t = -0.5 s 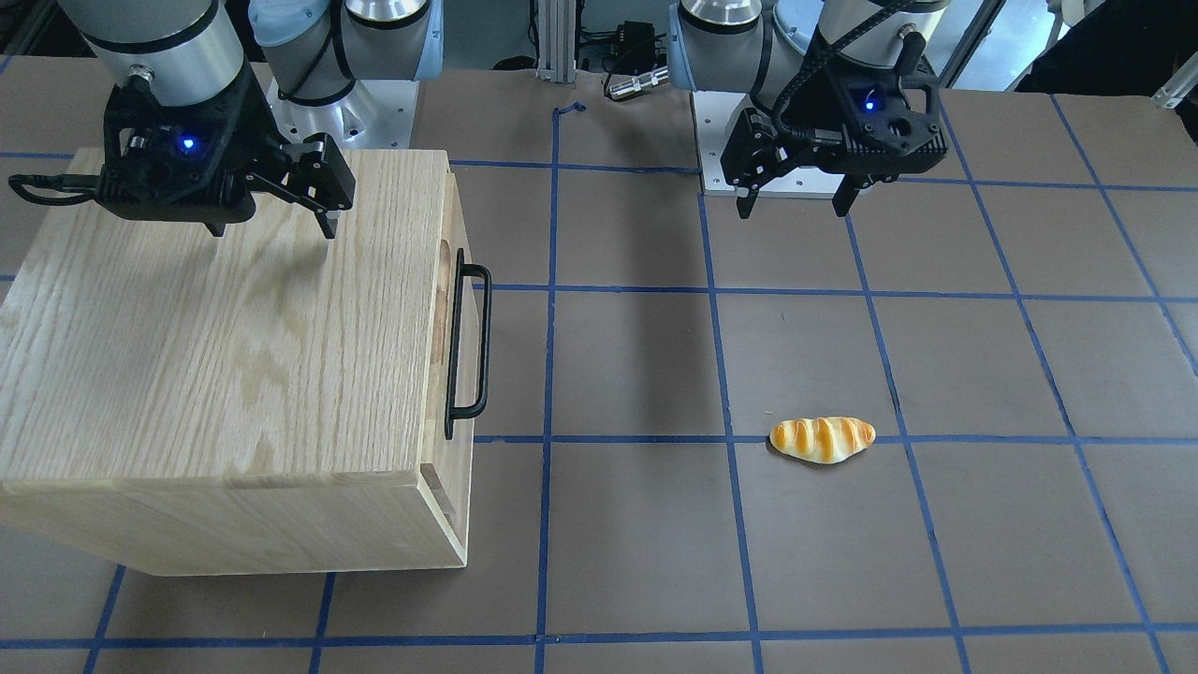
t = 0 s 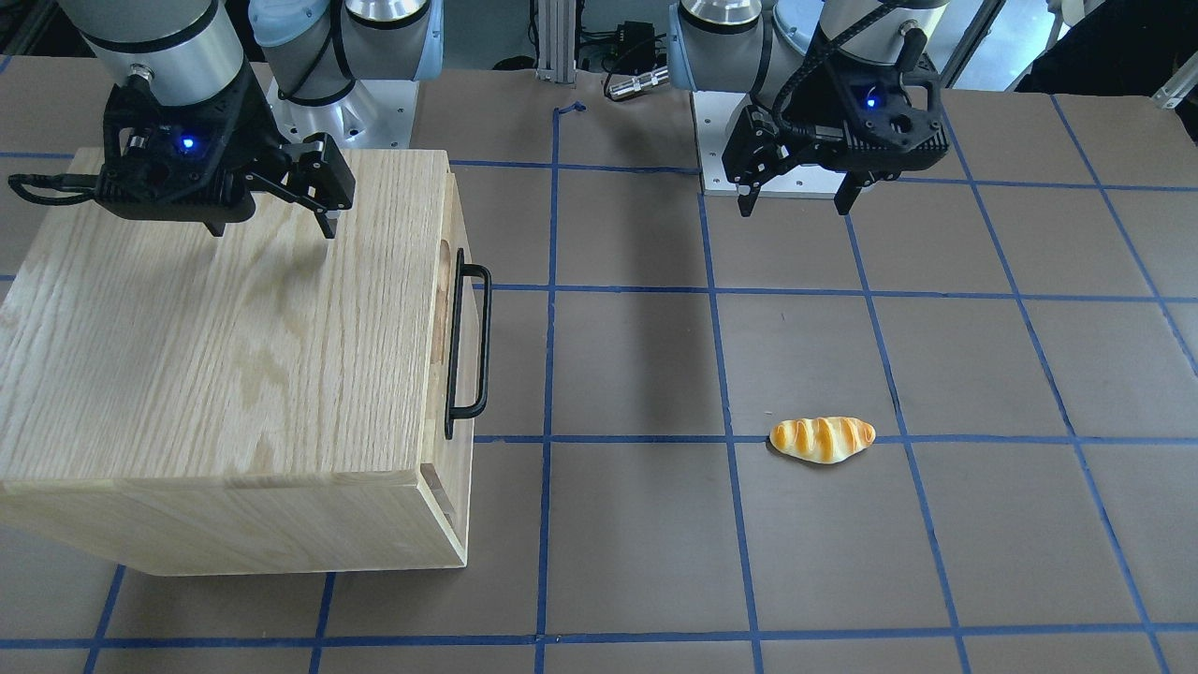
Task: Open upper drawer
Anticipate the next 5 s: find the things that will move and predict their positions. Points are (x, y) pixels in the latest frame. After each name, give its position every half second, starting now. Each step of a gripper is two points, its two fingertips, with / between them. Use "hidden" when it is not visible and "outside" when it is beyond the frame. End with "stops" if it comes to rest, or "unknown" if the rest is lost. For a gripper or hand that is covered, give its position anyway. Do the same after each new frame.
wooden upper drawer with black handle: (309, 344) (309, 344) (309, 344) (309, 344) (309, 344) (309, 344) (309, 344) (309, 344) (388, 344) (468, 344) (528, 344)
robot's left gripper: (839, 202)/(748, 208) (838, 202)/(747, 207) (835, 202)/(745, 207) (833, 207)/(743, 212) (810, 224)/(722, 229) (692, 289)/(608, 291) (579, 330)/(497, 320) (560, 345)/(482, 327) (624, 364)/(548, 349) (702, 360)/(626, 352) (767, 348)/(691, 342)

